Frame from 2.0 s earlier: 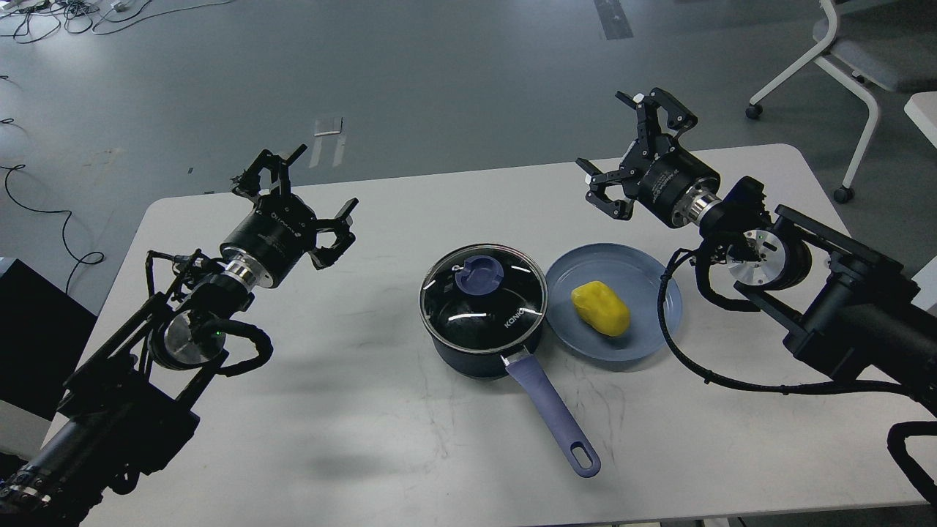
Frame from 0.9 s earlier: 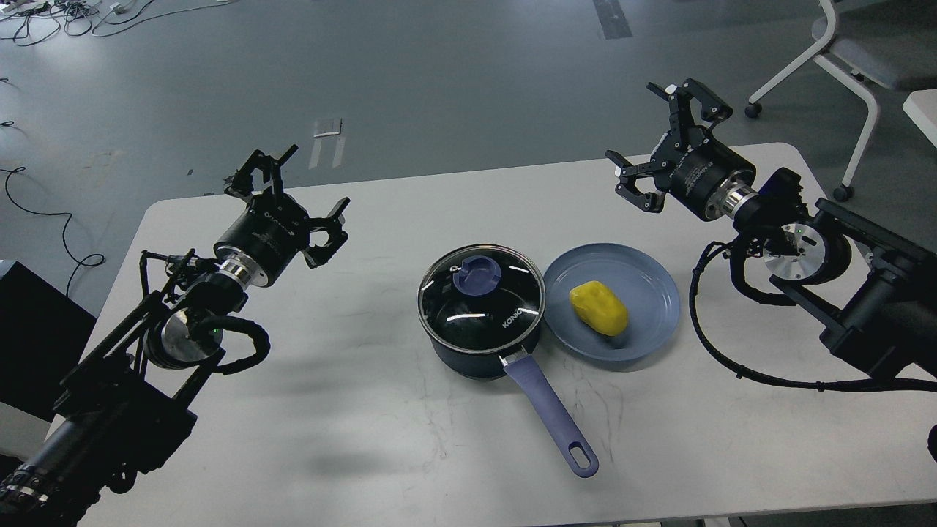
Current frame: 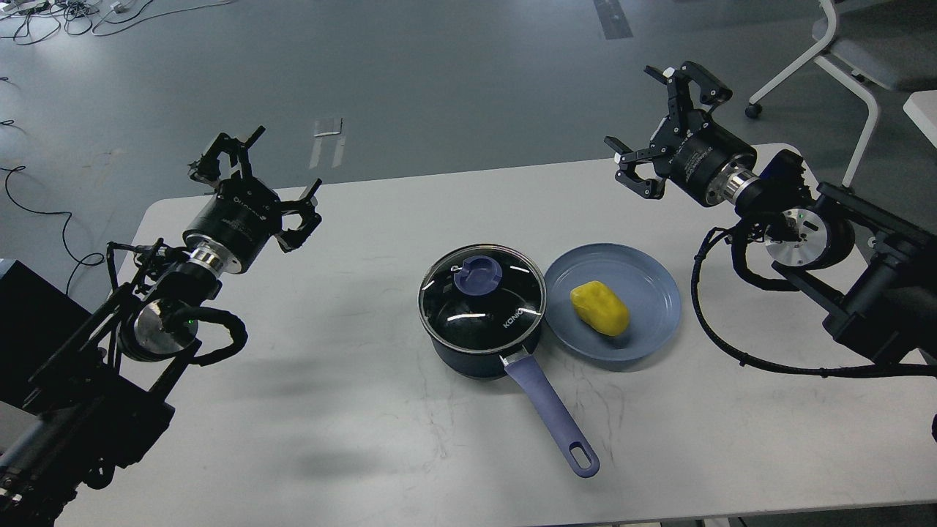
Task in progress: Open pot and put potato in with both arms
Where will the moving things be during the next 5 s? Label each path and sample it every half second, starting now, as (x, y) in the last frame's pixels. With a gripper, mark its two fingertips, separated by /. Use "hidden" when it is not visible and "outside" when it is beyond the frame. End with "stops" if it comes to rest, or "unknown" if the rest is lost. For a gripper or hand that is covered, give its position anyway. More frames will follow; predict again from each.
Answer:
robot's left gripper: (260, 127)/(315, 174) (268, 70)/(292, 128) (446, 143)/(410, 131) (547, 265)/(508, 207) (520, 262)/(483, 212) (519, 284)/(484, 229) (508, 300)/(475, 248) (514, 312)/(482, 260) (512, 309)/(479, 259) (508, 290)/(484, 257) (509, 285)/(500, 272)
robot's right gripper: (645, 68)/(606, 133) (676, 79)/(637, 142) (701, 84)/(661, 146) (712, 82)/(672, 144) (714, 84)/(674, 146) (712, 89)/(673, 150) (714, 89)/(674, 150) (715, 91)/(676, 152) (722, 91)/(683, 152) (722, 96)/(683, 157) (723, 104)/(685, 164)

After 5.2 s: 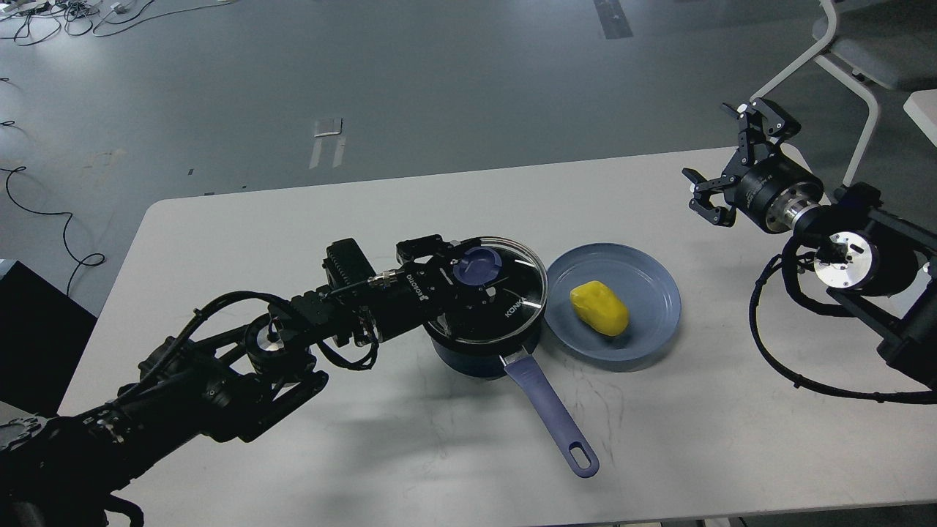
glass lid with blue knob: (485, 290) (416, 233) (352, 280) (330, 323) (327, 328) stops
yellow potato: (600, 307) (600, 307) (600, 307) (600, 307) (600, 307) (600, 307) (600, 307) (600, 307) (600, 307) (595, 299) (565, 265)
robot's left gripper: (509, 271)/(499, 257) (451, 205)/(439, 192) (350, 281)/(339, 269) (352, 304)/(337, 293) (353, 328)/(312, 301) (352, 179)/(315, 184) (316, 72)/(331, 127) (319, 93)/(332, 147) (306, 96)/(319, 149) (305, 101)/(318, 153) (307, 104)/(318, 156)
robot's right gripper: (722, 105)/(684, 165) (719, 101)/(682, 162) (709, 115)/(675, 175) (713, 116)/(679, 175) (716, 114)/(682, 174) (687, 102)/(679, 160) (598, 244)/(636, 242) (571, 294)/(609, 280) (575, 310)/(606, 296) (580, 308)/(590, 303) (553, 237)/(561, 232)

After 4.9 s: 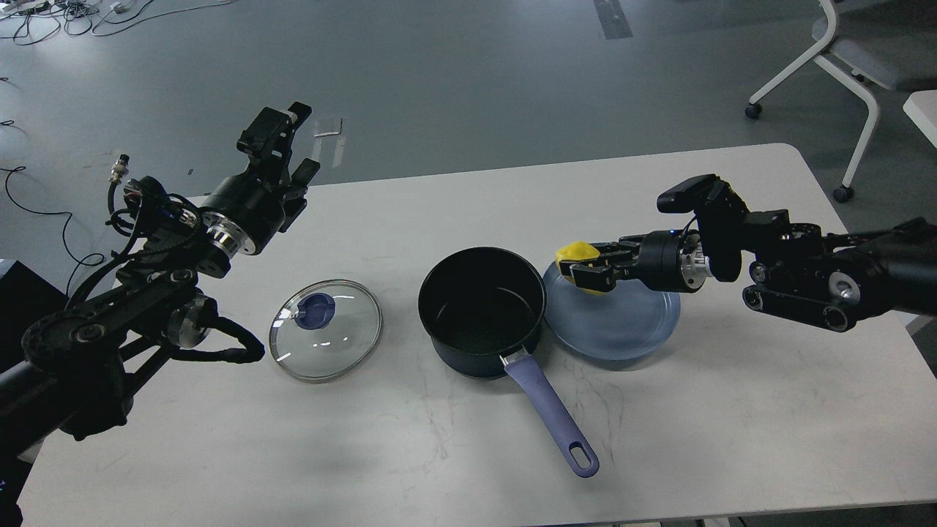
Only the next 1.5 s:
yellow potato: (584, 266) (472, 258) (462, 294) (455, 333)
robot's left gripper: (306, 104)/(317, 156) (310, 101)/(322, 153) (309, 95)/(324, 149) (304, 107)/(340, 162)
robot's right gripper: (563, 258)/(571, 254) (450, 268)/(477, 248) (453, 258)/(491, 241) (550, 55)/(533, 124)

